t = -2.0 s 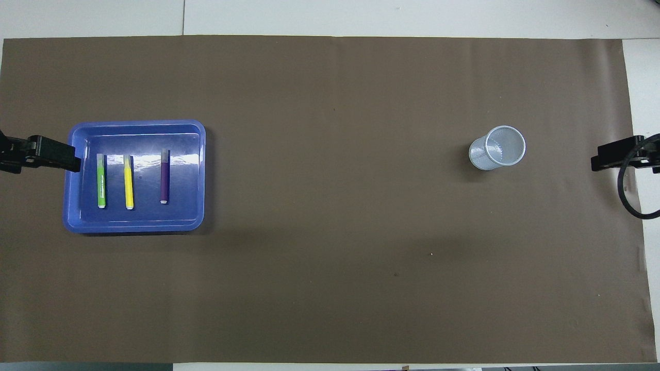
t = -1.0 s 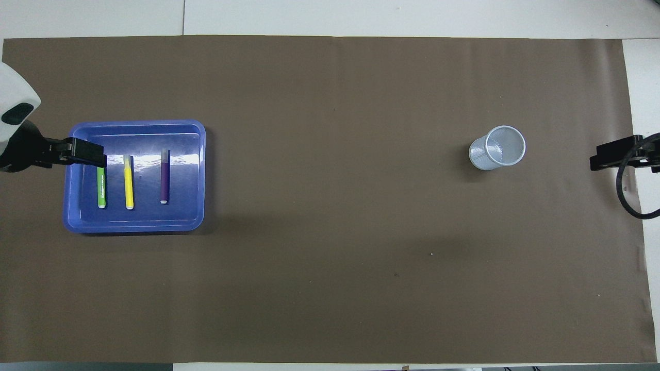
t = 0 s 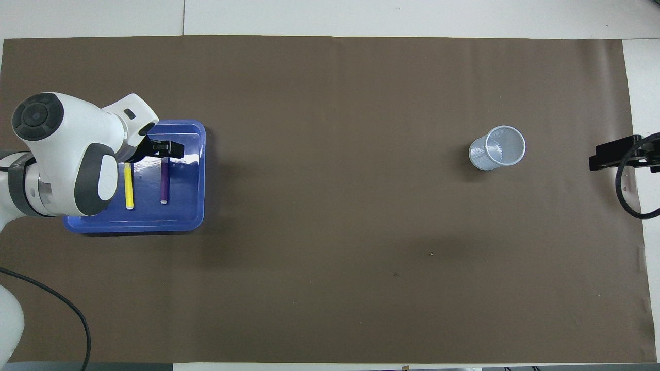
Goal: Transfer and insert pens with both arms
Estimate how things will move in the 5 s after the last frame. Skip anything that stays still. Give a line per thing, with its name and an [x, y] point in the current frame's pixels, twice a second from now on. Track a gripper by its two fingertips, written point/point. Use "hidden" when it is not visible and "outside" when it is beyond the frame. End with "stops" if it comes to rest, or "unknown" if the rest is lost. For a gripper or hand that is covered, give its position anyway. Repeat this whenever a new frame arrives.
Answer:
purple pen: [165, 176] [165, 176] [164, 176] [157, 175] [158, 171] [216, 156] [279, 152] [329, 157] [344, 162] [353, 167] [352, 166]
robot's left gripper: [178, 153]/[141, 152] [179, 162]/[145, 162] [167, 164]/[160, 164] [156, 160]/[149, 162] [151, 154]/[145, 158] [209, 145]/[205, 153] [271, 145]/[270, 154] [311, 148]/[311, 158] [332, 161]/[331, 170] stops
robot's right gripper: [652, 166]/[594, 164] [651, 166]/[594, 164] [651, 166]/[594, 164] [639, 166]/[585, 163] [598, 166]/[553, 161] [517, 177]/[479, 174] [486, 185]/[457, 177] [416, 182]/[393, 163] [384, 183]/[360, 158] [375, 177]/[361, 163] [369, 173]/[364, 168]

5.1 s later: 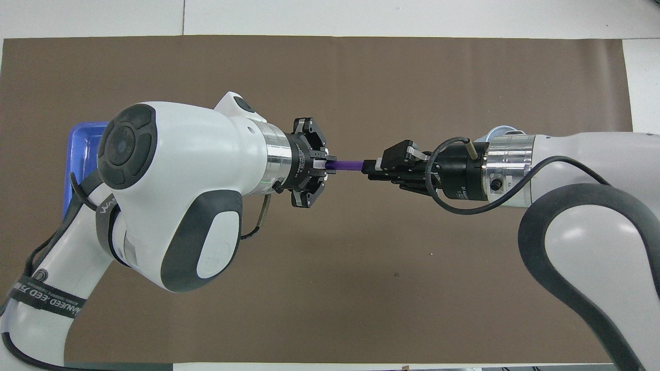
purple pen: [352, 166] [358, 167] [421, 158] [485, 149] [522, 145] [513, 151] [510, 155] [504, 155] stops
robot's left gripper: [330, 159]/[330, 168] [325, 149]/[313, 189] [267, 147]/[232, 174] [184, 162]/[146, 168] [135, 163]/[99, 164] [149, 172]/[117, 172] [137, 172]/[129, 172] [135, 168]/[131, 169] [136, 165]/[132, 166] [141, 162]/[136, 163] [145, 161]/[131, 164]
robot's right gripper: [369, 173]/[364, 168] [386, 171]/[380, 168] [485, 148]/[476, 150] [534, 133]/[525, 138] [537, 145]/[529, 149] [523, 151]/[516, 156] [523, 152]/[516, 156] [514, 154]/[507, 158] [514, 153]/[506, 158] [526, 142]/[497, 158] [507, 129]/[474, 150]

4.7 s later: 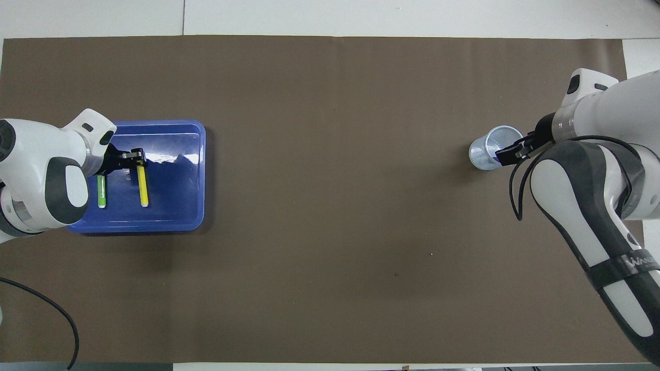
yellow pen: [141, 179] [141, 180] [141, 182] [169, 178] [228, 164] [278, 152] [295, 153] [310, 155] [319, 156] stops
robot's left gripper: [144, 161]/[132, 163] [143, 161]/[133, 163] [142, 166]/[136, 167] [165, 161]/[160, 165] [217, 153]/[214, 159] [269, 142]/[266, 149] [294, 137]/[292, 145] [303, 144]/[301, 151] [304, 145]/[302, 153] [302, 143]/[300, 151] [302, 138]/[295, 156]
robot's right gripper: [529, 137]/[499, 155] [486, 129]/[451, 147] [416, 142]/[380, 138] [363, 150]/[328, 131] [339, 154]/[309, 129] [341, 160]/[314, 137] [334, 171]/[307, 152] [334, 167]/[312, 150] [337, 162]/[317, 146] [331, 158]/[325, 154] [330, 157]/[325, 153]

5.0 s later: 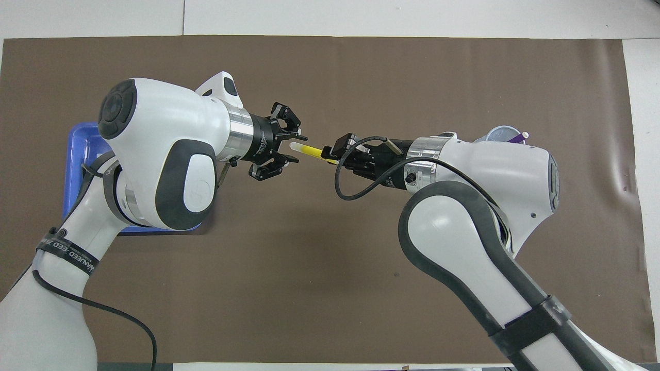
yellow pen: [319, 154] [379, 152] [492, 140] [514, 147] [515, 155] [503, 158] hidden [492, 151] [492, 151] hidden hidden
green pen: [101, 181] hidden [101, 181] [101, 181] [101, 181] [103, 180] [113, 175] [151, 174] [210, 169] [267, 158] [308, 149]
robot's left gripper: [302, 137]/[294, 156] [259, 126]/[232, 152] [175, 142]/[142, 152] [117, 158]/[79, 158] [116, 171]/[81, 172] [107, 177]/[98, 178] [115, 169]/[108, 170] [145, 168]/[139, 171] [215, 167]/[211, 172] [268, 150]/[265, 157] [304, 140]/[303, 148]
robot's right gripper: [330, 157]/[325, 153] [386, 152]/[379, 150] [504, 134]/[495, 138] [529, 134]/[522, 140] [526, 150]/[519, 156] [529, 150]/[515, 162] [532, 133]/[504, 157] [478, 131]/[444, 153] [435, 144]/[410, 146] [375, 149]/[354, 140] [353, 161]/[334, 149]

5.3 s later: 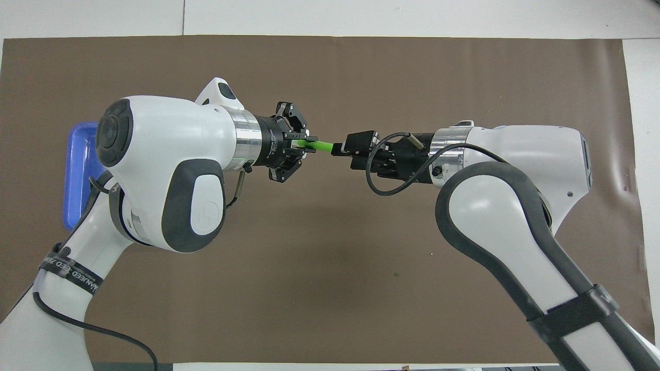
green pen: [321, 146] [329, 153] [331, 154] [331, 153] [331, 152] [366, 148] [451, 138] [504, 132] [516, 140] [503, 152] [498, 154]
robot's left gripper: [312, 138]/[311, 147] [322, 145]/[321, 153] [323, 145]/[321, 153] [323, 145]/[321, 153] [323, 144]/[321, 153] [308, 124]/[291, 164] [229, 132]/[198, 157] [140, 139]/[102, 151] [78, 143]/[29, 151] [48, 165]/outside [57, 176]/[1, 179]
robot's right gripper: [352, 163]/[334, 150] [350, 159]/[336, 147] [348, 158]/[337, 149] [346, 157]/[338, 150] [345, 156]/[340, 152] [372, 155]/[365, 152] [476, 130]/[467, 133] [519, 125]/[512, 131] [533, 131]/[526, 137] [530, 144]/[522, 151] [561, 120]/[524, 147]

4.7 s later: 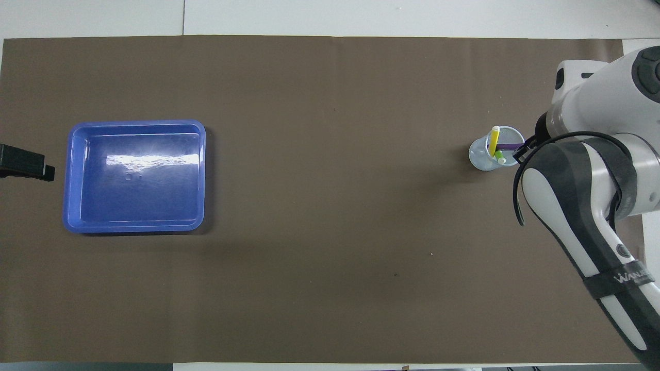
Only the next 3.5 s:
robot's right gripper: [533, 140]/[519, 152] [588, 118]/[542, 146] [641, 141]/[582, 162] outside/[606, 166] [657, 162]/[599, 171] [644, 162]/[585, 172] stops

